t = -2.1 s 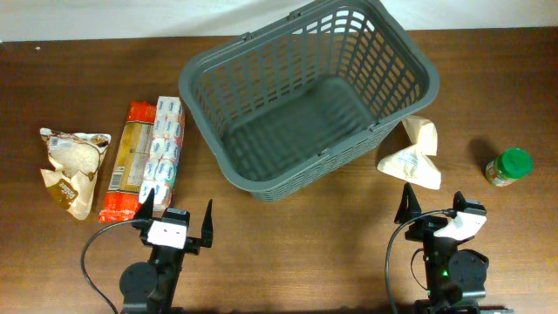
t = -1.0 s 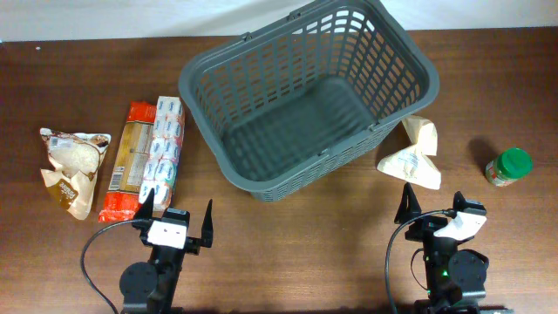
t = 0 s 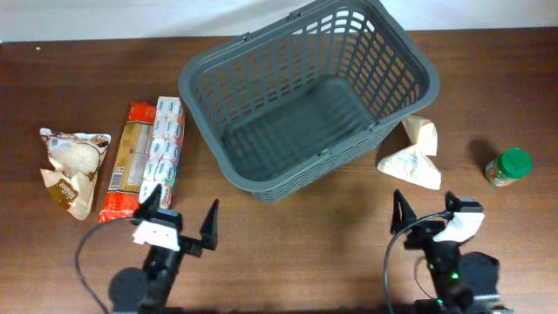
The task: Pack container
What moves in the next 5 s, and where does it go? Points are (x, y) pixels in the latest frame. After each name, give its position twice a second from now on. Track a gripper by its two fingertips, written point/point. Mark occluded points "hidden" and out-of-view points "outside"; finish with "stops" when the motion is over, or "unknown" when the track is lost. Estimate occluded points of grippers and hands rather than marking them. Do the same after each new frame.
grey plastic basket: (309, 99) (309, 99) (309, 99) (309, 99) (309, 99) (313, 95) (323, 87) (309, 87) (295, 87) (285, 86) (282, 86)
robot's left gripper: (165, 187)/(212, 198) (143, 109)/(197, 123) (193, 92)/(195, 93) (293, 178)/(293, 178) (304, 211)/(304, 211) (277, 195)/(277, 195) (250, 172)/(250, 172) (152, 156)/(152, 156) (115, 159)/(117, 159) (88, 172)/(98, 170) (96, 146)/(110, 144)
robot's right gripper: (400, 193)/(445, 194) (435, 144)/(496, 144) (431, 105)/(431, 105) (401, 82)/(401, 82) (398, 88)/(398, 88) (402, 113)/(402, 113) (398, 111)/(398, 111) (491, 62)/(491, 62) (429, 78)/(429, 78) (399, 78)/(399, 78) (553, 88)/outside

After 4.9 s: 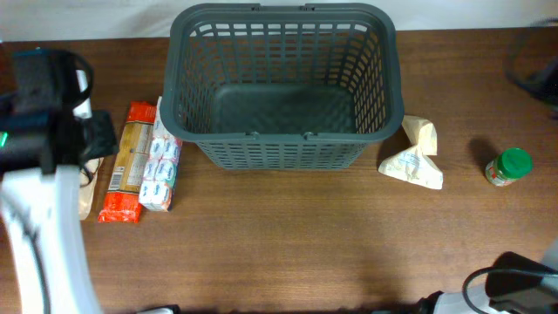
multipack of pocket tissues: (162, 154) (162, 154) (161, 154) (151, 142) hidden (286, 49) (275, 84) (272, 92) stops
robot's left gripper: (80, 142)/(95, 138) (125, 169)/(167, 168) (151, 176)/(169, 175) (152, 168)/(153, 168) (74, 18)/(77, 19) (259, 29)/(260, 31) (246, 73)/(251, 96) (197, 24)/(242, 60) (63, 103)/(120, 102) (105, 153)/(147, 153) (114, 159)/(151, 162)
robot's right gripper: (534, 83)/(556, 98) outside stops

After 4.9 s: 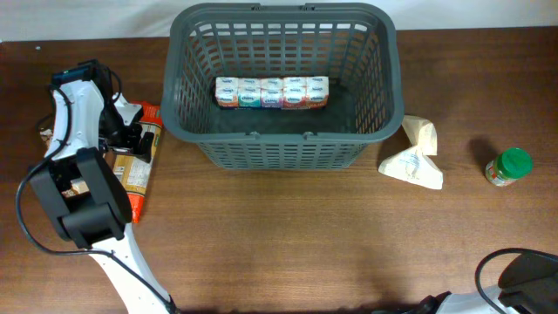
red-ended spaghetti packet: (131, 161) (129, 160) (113, 125) (220, 53) (280, 48) (275, 111) (276, 126) stops
robot's left gripper: (111, 157)/(149, 161) (136, 165)/(136, 165) (120, 134)/(121, 134) (146, 12)/(146, 12) (271, 59)/(271, 60) (261, 120)/(261, 123) (228, 12)/(265, 51) (11, 88)/(61, 70) (51, 176)/(95, 162) (40, 154)/(84, 154) (58, 171)/(96, 170)

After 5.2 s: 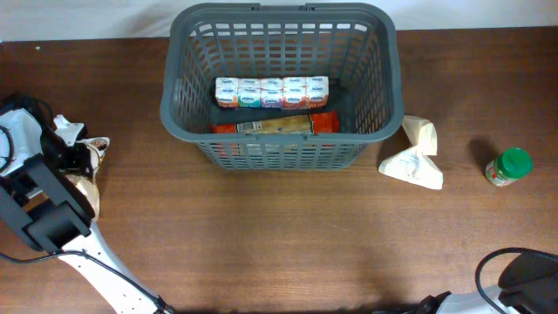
brown and beige grain pouch: (75, 175) (63, 119) (103, 64) (234, 52) (310, 102) (315, 108) stops
robot's left gripper: (73, 176)/(93, 176) (81, 174)/(81, 174) (88, 4)/(88, 4) (292, 34)/(292, 34) (323, 84)/(326, 111) outside (33, 67)/(90, 54) (62, 116)/(108, 101) stops
robot's right gripper: outside outside outside outside outside outside outside outside outside (512, 133)/(544, 161) (492, 154)/(522, 181)

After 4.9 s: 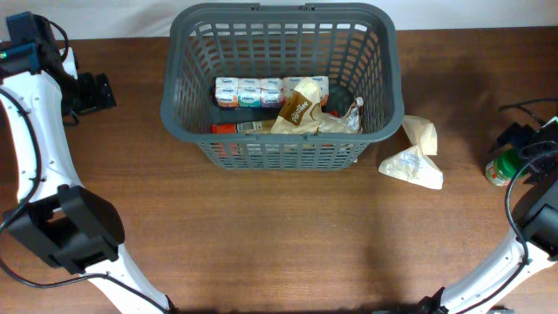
green-lidded jar: (508, 167) (508, 167) (513, 80) (334, 30) hidden (242, 118) (228, 114) stops
crumpled cream pouch: (413, 154) (413, 154) (413, 154) (413, 154) (413, 154) (413, 154) (413, 154) (413, 154) (413, 154) (406, 146) (370, 106)
robot's right gripper: (493, 153)/(523, 181) (492, 163)/(511, 181) (497, 59)/(522, 73) (317, 37)/(343, 32) (275, 90)/(295, 84) (258, 105)/(289, 92) (405, 16)/(460, 9) (469, 86)/(511, 99) (415, 123)/(450, 133) (402, 138)/(424, 143) (454, 104)/(457, 106)

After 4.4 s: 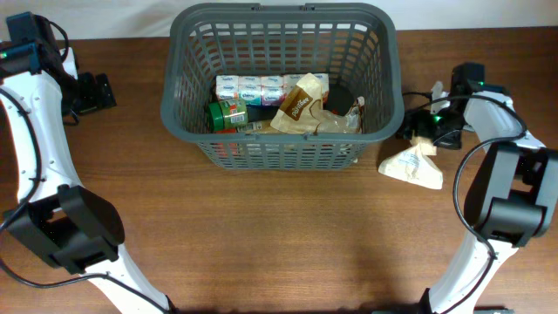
crumpled cream pouch: (413, 154) (377, 114) (341, 75) (302, 76) (271, 105) (259, 109) stops
robot's right gripper: (399, 136)/(429, 143) (433, 131)/(436, 132) outside (288, 67)/(290, 65) (255, 108)/(268, 99) (280, 59)/(317, 38) outside (556, 175)/outside (437, 135)/(504, 127) (392, 108)/(445, 89) (445, 181)/(532, 128)

